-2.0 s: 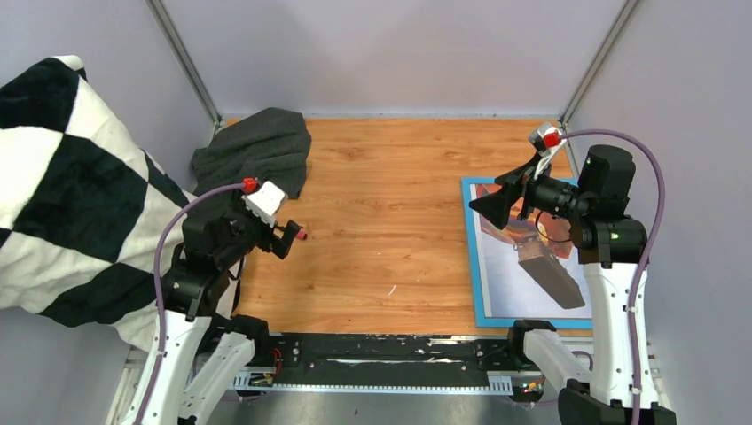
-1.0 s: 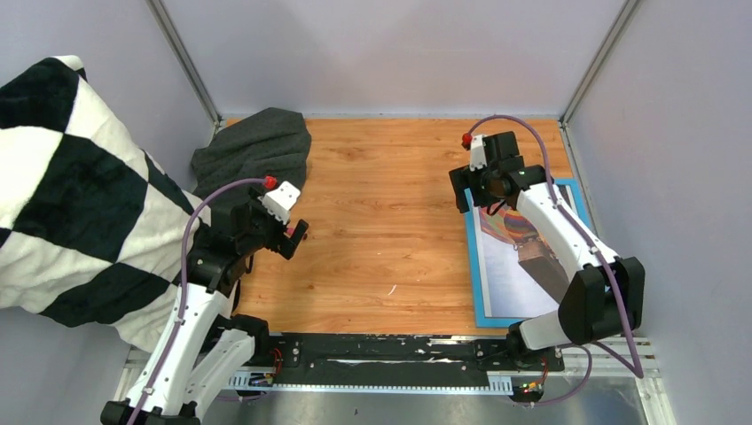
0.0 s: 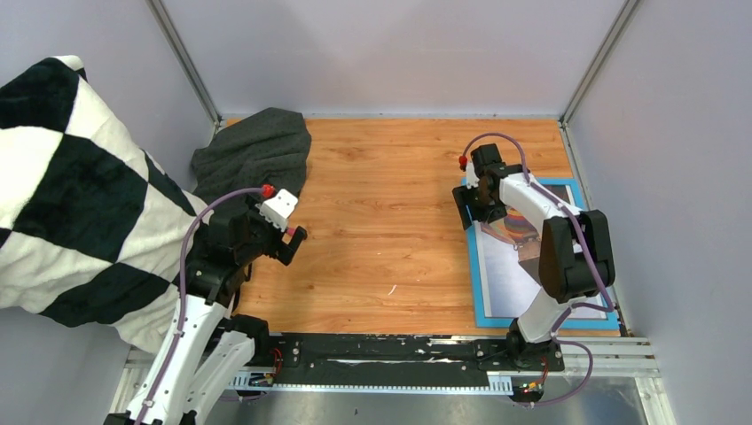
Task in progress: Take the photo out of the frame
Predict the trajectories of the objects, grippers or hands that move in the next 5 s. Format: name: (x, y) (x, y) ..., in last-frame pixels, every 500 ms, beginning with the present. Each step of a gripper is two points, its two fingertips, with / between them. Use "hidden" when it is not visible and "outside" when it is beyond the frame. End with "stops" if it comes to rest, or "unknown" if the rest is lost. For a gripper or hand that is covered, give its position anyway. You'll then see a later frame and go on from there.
blue picture frame: (533, 250) (533, 250) (533, 250) (533, 250) (533, 250) (528, 245) (524, 242) (524, 242) (524, 242) (514, 236) (504, 230)
robot's left gripper: (270, 215)/(301, 237) (273, 218)/(302, 240) (273, 218)/(303, 239) (274, 219)/(304, 241) (281, 200)/(312, 217) (337, 172)/(365, 175) (377, 182)/(402, 179) (386, 190)/(411, 187) (399, 201)/(422, 198) (409, 207)/(430, 200) (415, 204)/(435, 196)
robot's right gripper: (465, 227)/(486, 222) (464, 230)/(480, 226) (464, 233)/(476, 230) (466, 233)/(474, 231) (468, 232)/(473, 231) (457, 217)/(461, 216) (453, 211)/(463, 209) (459, 228)/(468, 226) (459, 230)/(467, 228) (457, 227)/(458, 227) (444, 218)/(445, 218)

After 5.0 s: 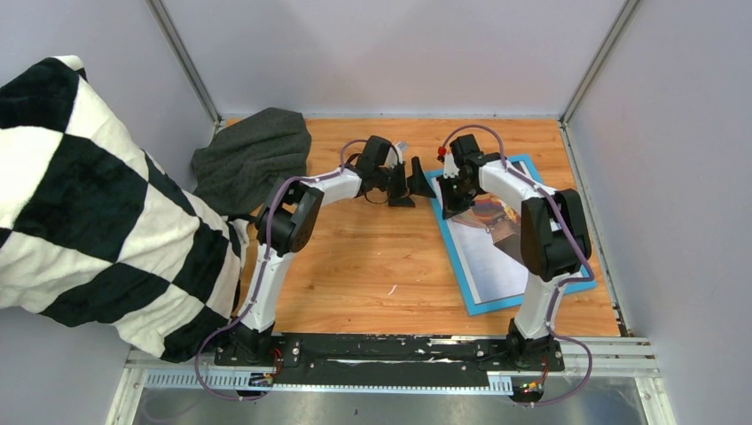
blue picture frame: (504, 230) (504, 230) (504, 230) (500, 226) (494, 221) (489, 216) (488, 213) stops
robot's left gripper: (415, 204)/(435, 196) (414, 204)/(433, 195) (410, 202)/(429, 193) (410, 202)/(429, 194) (415, 205)/(434, 196) (417, 205)/(435, 197) (418, 213)/(425, 209) (415, 208)/(426, 202) stops
robot's right gripper: (444, 218)/(444, 218) (439, 229)/(452, 225) (444, 238)/(453, 233) (447, 236)/(448, 235) (441, 234)/(442, 233) (436, 226)/(437, 225) (430, 226)/(434, 223) (434, 230)/(448, 219) (436, 238)/(446, 230) (438, 234)/(443, 231) (440, 230)/(445, 228)

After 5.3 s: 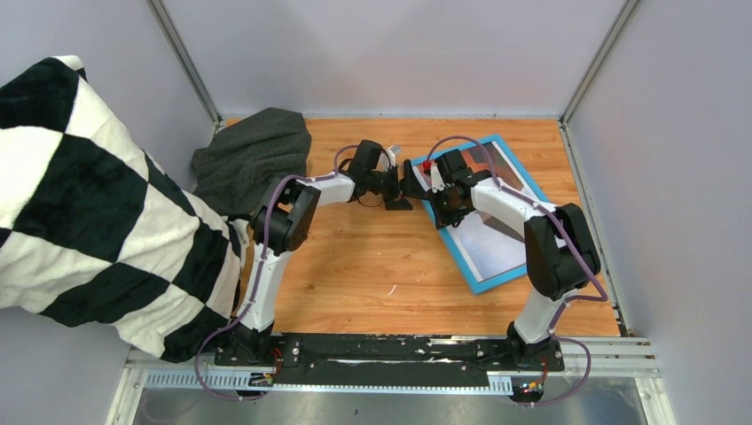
blue picture frame: (486, 209) (482, 208) (478, 207) (475, 207) (472, 207) (471, 207) (463, 198) (455, 188) (455, 177) (474, 175) (471, 194)
robot's left gripper: (413, 207)/(429, 198) (417, 205)/(432, 195) (420, 197)/(430, 186) (421, 189)/(424, 184) (422, 184)/(425, 180) (421, 185)/(424, 181) (419, 182)/(422, 178) (390, 164)/(400, 147) (342, 152)/(358, 142) (307, 179)/(333, 184) (278, 205)/(307, 218)
robot's right gripper: (438, 226)/(443, 225) (431, 225)/(435, 223) (426, 216)/(430, 215) (425, 208)/(429, 207) (410, 205)/(430, 190) (425, 210)/(440, 192) (430, 204)/(435, 197) (433, 191)/(437, 186) (435, 148)/(441, 144) (485, 144)/(492, 144) (504, 152)/(510, 154)

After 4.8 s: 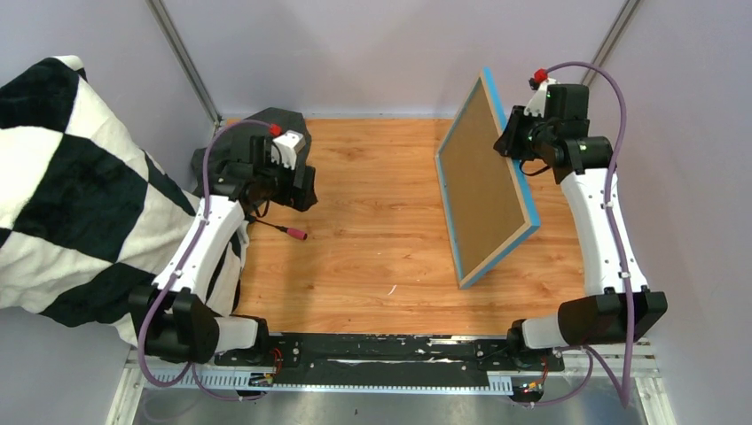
blue picture frame: (484, 183) (455, 208) (433, 207) stops
pink-handled screwdriver: (284, 230) (284, 230) (284, 230) (284, 230) (284, 230) (284, 230) (284, 230) (284, 230) (284, 230) (286, 230) (312, 226)
robot's left gripper: (287, 187)/(316, 199) (276, 213)/(305, 227) (275, 217)/(304, 232) (277, 217)/(305, 232) (277, 218)/(305, 233) (277, 216)/(305, 232) (268, 207)/(292, 232) (276, 217)/(282, 245) (286, 214)/(287, 235) (293, 232)/(293, 235) (320, 221)/(320, 223)
robot's right gripper: (496, 146)/(503, 146) (496, 185)/(501, 188) (479, 199)/(482, 202) (476, 202)/(479, 205) (478, 210)/(483, 214) (484, 208)/(495, 216) (479, 183)/(503, 180) (450, 208)/(469, 190) (453, 221)/(470, 202) (458, 225)/(476, 204) (454, 226)/(469, 201)

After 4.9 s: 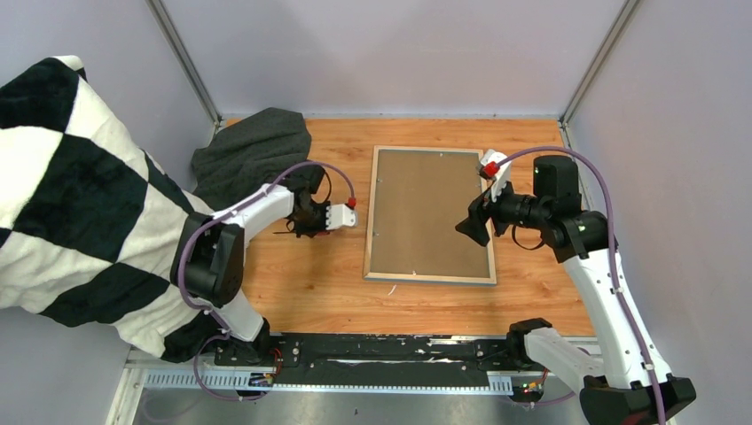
pink-handled screwdriver: (305, 231) (344, 201) (322, 235) (327, 250) (354, 256) (363, 273) (361, 279) (360, 283) (358, 287) (361, 285) (377, 258)
robot's left gripper: (313, 232)/(313, 234) (350, 198)/(350, 200) (328, 228)/(330, 229) (333, 246)/(334, 247) (365, 249)/(365, 251) (372, 270)/(372, 271) (371, 278)/(370, 279) (371, 282)/(371, 284) (370, 284)/(370, 286) (369, 278)/(368, 286) (344, 231)/(345, 262)
robot's right gripper: (456, 226)/(472, 203) (436, 221)/(444, 195) (415, 230)/(421, 207) (413, 242)/(416, 220) (401, 257)/(400, 234) (394, 272)/(387, 244) (388, 284)/(380, 258) (381, 286)/(375, 267) (377, 289)/(372, 274) (376, 283)/(373, 276) (391, 262)/(390, 255)

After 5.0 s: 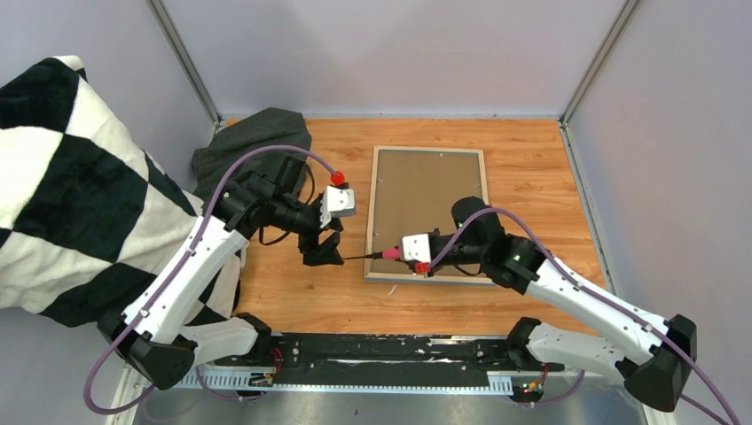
pink-handled screwdriver: (378, 256) (397, 243) (405, 233) (399, 234) (396, 236) (395, 238) (394, 241) (394, 242) (394, 234) (396, 228) (398, 225)
robot's left gripper: (343, 230)/(344, 261) (324, 210)/(338, 244) (347, 192)/(354, 230) (375, 218)/(373, 252) (384, 227)/(383, 251) (387, 246)/(387, 247) (388, 249)/(388, 250) (390, 249)/(390, 249) (390, 238)/(390, 239) (391, 234)/(391, 234) (393, 233)/(393, 233)
robot's right gripper: (395, 256)/(394, 249) (434, 235)/(436, 228) (421, 236)/(422, 229) (414, 235)/(416, 229) (413, 241)/(414, 235) (413, 240)/(414, 233) (409, 245)/(410, 233) (405, 250)/(406, 229) (406, 235)/(409, 212) stops

